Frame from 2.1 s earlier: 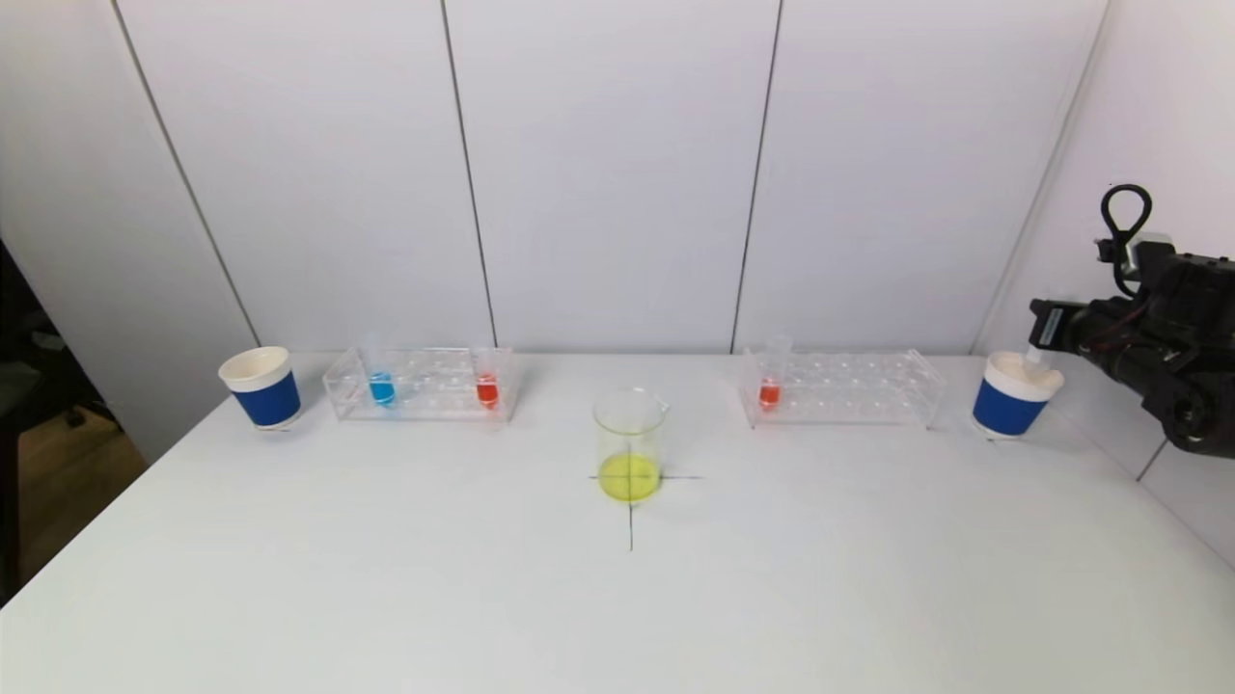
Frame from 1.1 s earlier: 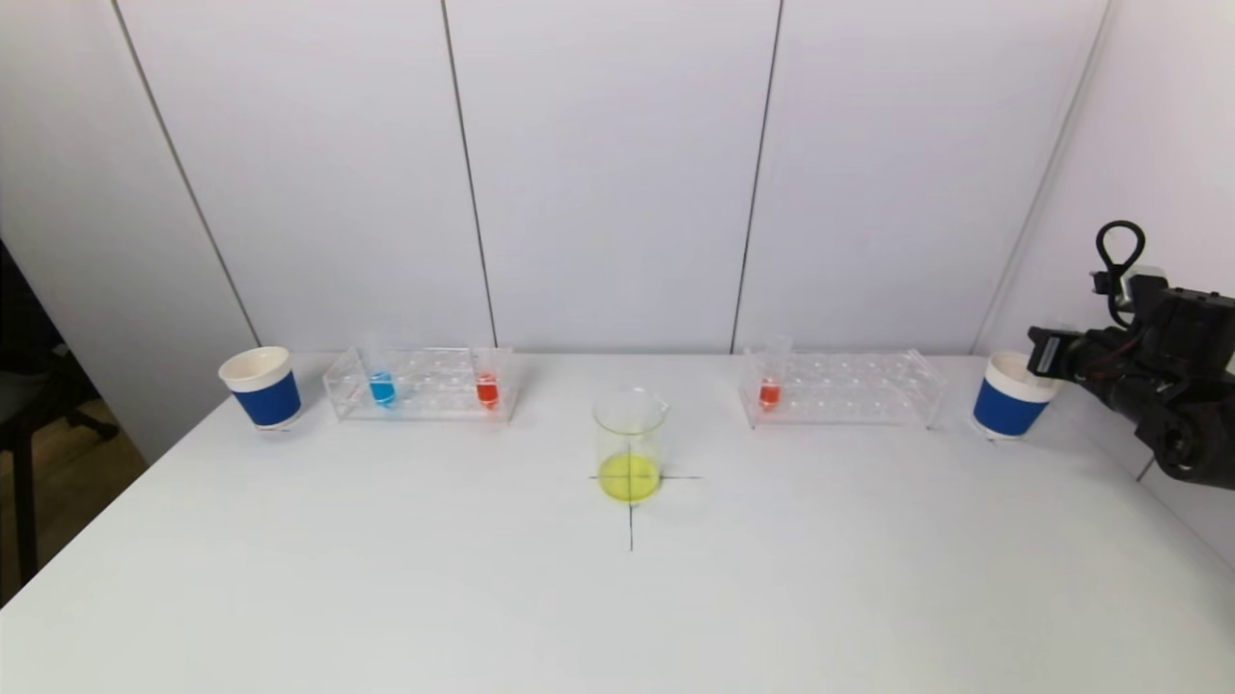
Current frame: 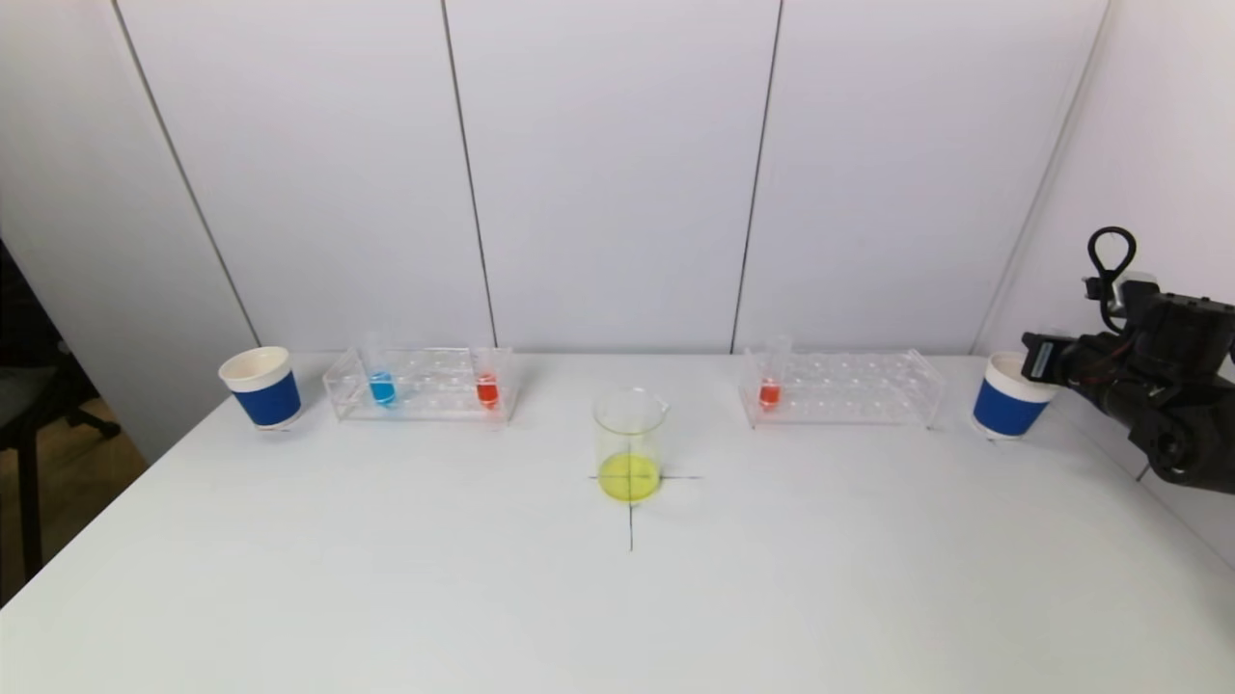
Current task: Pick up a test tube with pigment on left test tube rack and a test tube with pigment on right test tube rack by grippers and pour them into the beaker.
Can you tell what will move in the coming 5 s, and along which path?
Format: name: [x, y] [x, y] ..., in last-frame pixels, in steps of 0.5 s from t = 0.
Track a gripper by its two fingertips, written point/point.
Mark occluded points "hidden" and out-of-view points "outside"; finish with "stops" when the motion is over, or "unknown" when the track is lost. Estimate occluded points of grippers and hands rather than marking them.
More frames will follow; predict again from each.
empty clear test tube: [1029, 368] [1029, 370] [1029, 370] [1028, 371] [1023, 376] [1020, 378] [1017, 380] [1015, 382] stops
robot's right gripper: [1038, 332]/[1059, 335] [1037, 333]/[1058, 335] [1036, 334]/[1057, 337] [1036, 335]/[1057, 338] [1025, 332]/[1072, 339] [1006, 330]/[1092, 342] [1008, 325]/[1094, 337] [994, 285]/[1084, 294] [982, 248]/[1081, 251] [1042, 287]/[1158, 290] [1169, 390]/outside

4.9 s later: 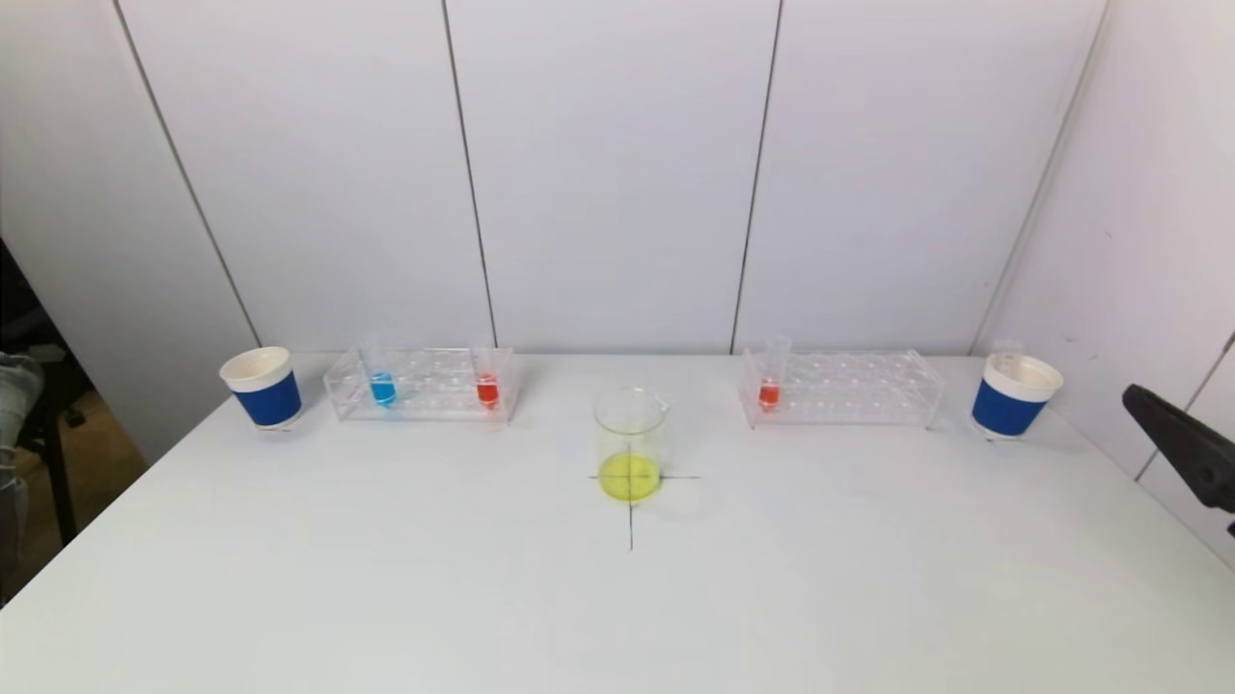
robot's right gripper: [1149, 374]/outside outside outside outside outside outside stops

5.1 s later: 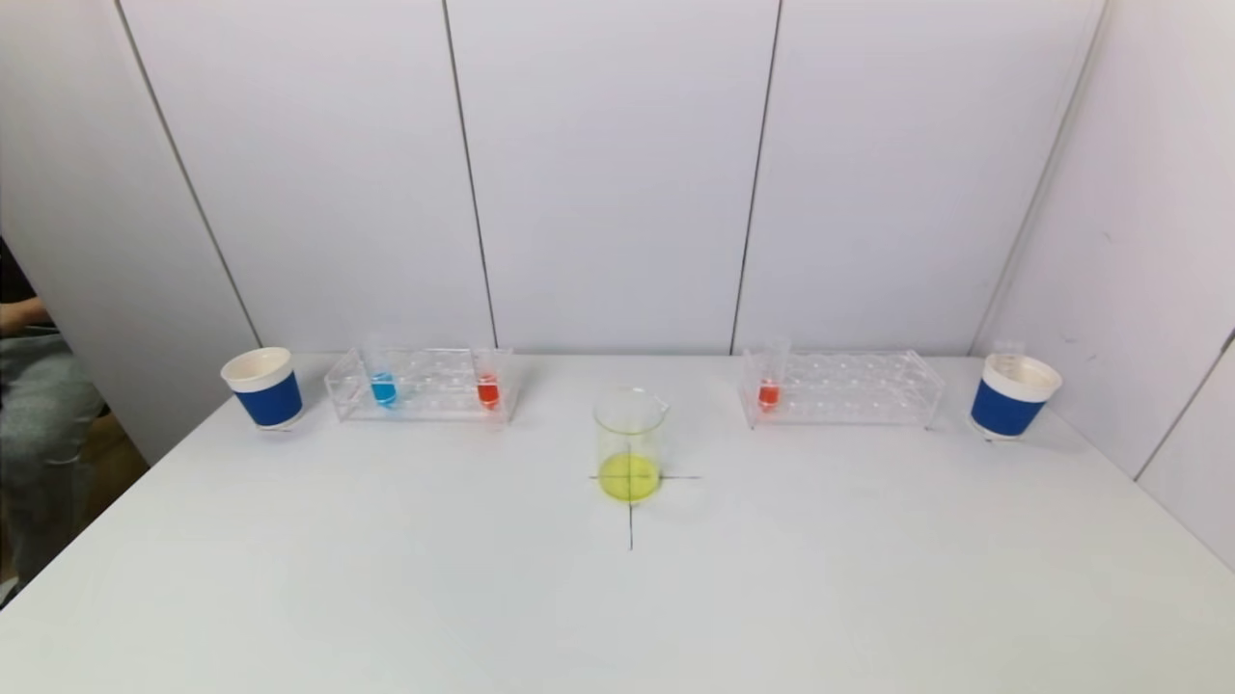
robot's left gripper: outside outside/[18, 282] [121, 258]/[235, 272] [220, 261]/[306, 272] [266, 295]/[340, 306] [295, 324]/[363, 334] [306, 341]/[372, 350] [313, 339]/[378, 347] [325, 343]/[389, 350] stops

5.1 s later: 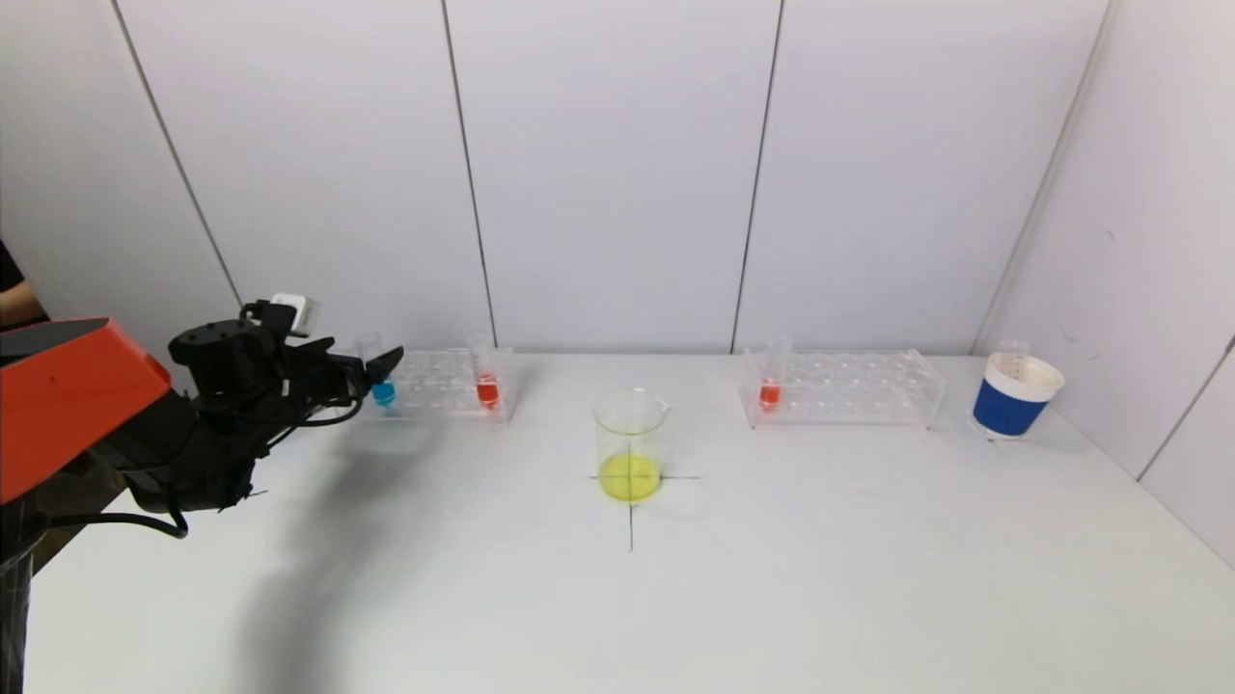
robot's left gripper: [328, 335]/[392, 342] [333, 336]/[396, 343] [347, 337]/[410, 346] [347, 335]/[410, 343] [345, 336]/[408, 344] [344, 338]/[407, 346] [345, 339]/[407, 346] [347, 338]/[405, 345] [367, 341]/[384, 343] stops

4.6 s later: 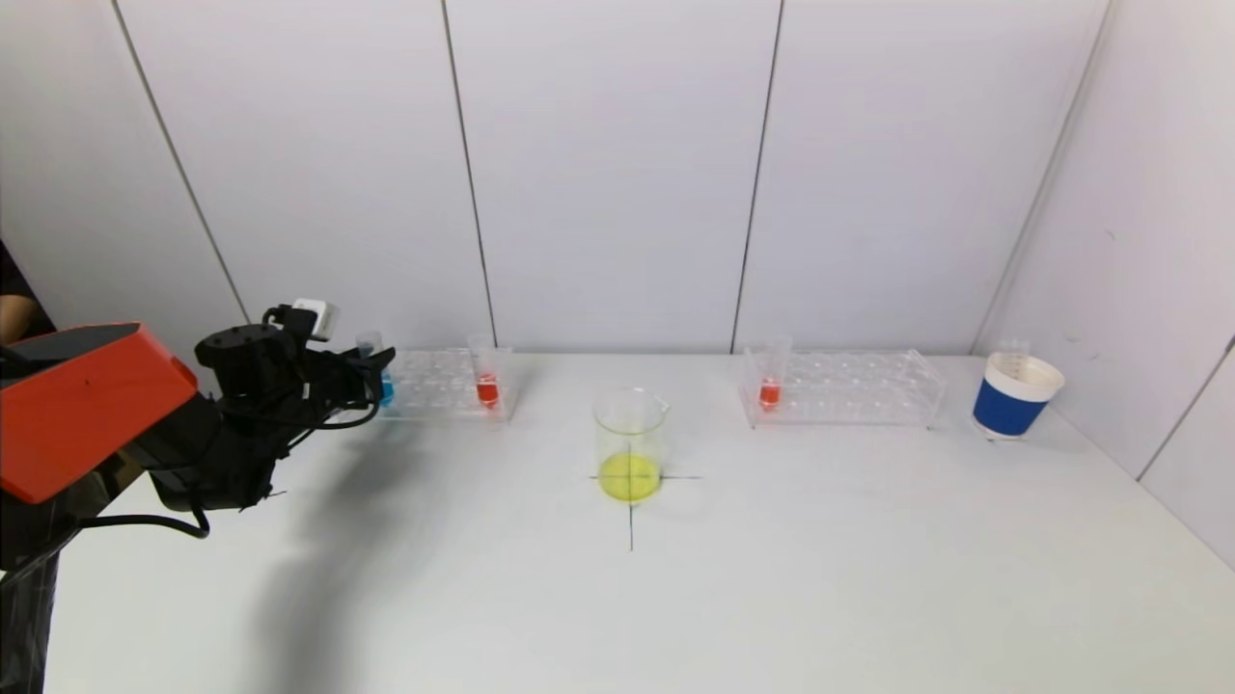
test tube with blue pigment: [378, 370] [378, 369] [374, 356] [370, 336] [362, 310] [359, 286] [356, 262] [374, 235] [433, 223] [485, 232] [539, 242]
robot's left gripper: [368, 341]/[382, 343] [368, 341]/[383, 343] [365, 326]/[380, 328] [360, 303]/[375, 305] [353, 277]/[369, 279] [347, 258]/[363, 259] [341, 232]/[357, 234] [364, 195]/[381, 198] [430, 178]/[448, 185] [490, 194]/[507, 205] [544, 195]/[559, 209]

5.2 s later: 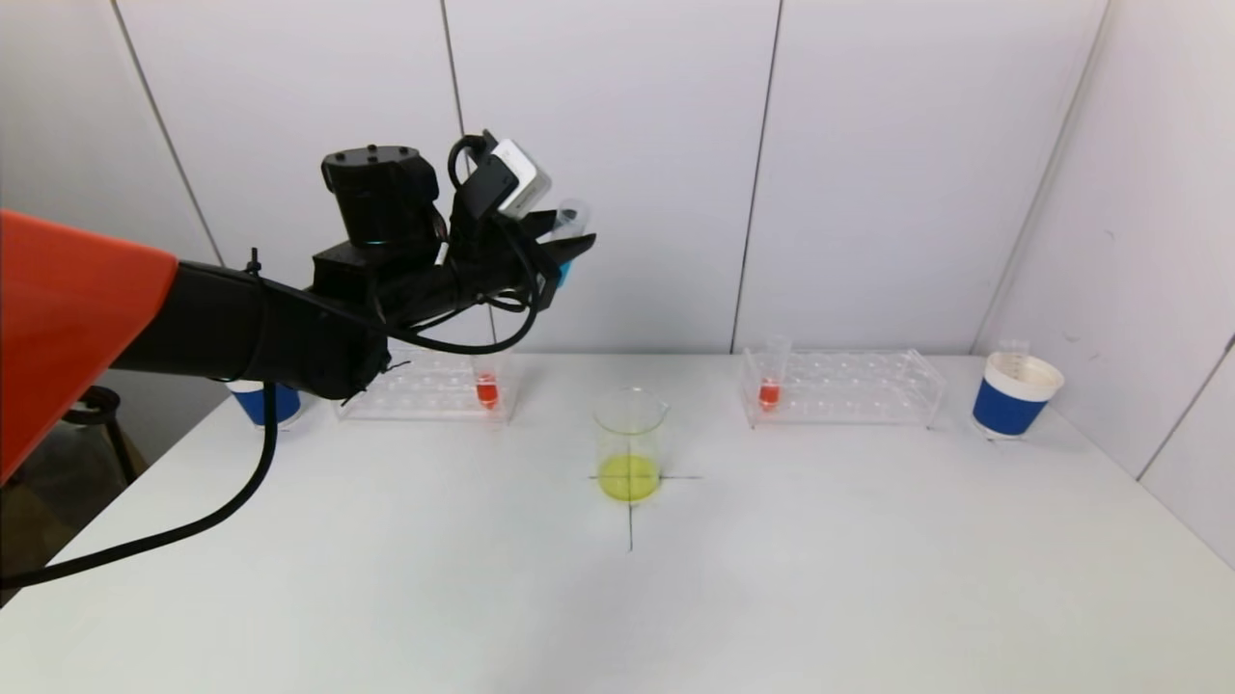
test tube with blue pigment: [563, 245] [594, 272] [601, 283] [605, 293] [606, 303] [605, 313] [604, 322] [601, 336] [600, 344] stops
robot's left gripper: [572, 206]/[587, 221] [612, 237]/[623, 256] [622, 255]/[629, 277] [625, 263]/[632, 285] [626, 276]/[632, 298] [621, 288]/[625, 309] [622, 296]/[624, 317] [621, 316]/[622, 336] [622, 330]/[622, 349] stops

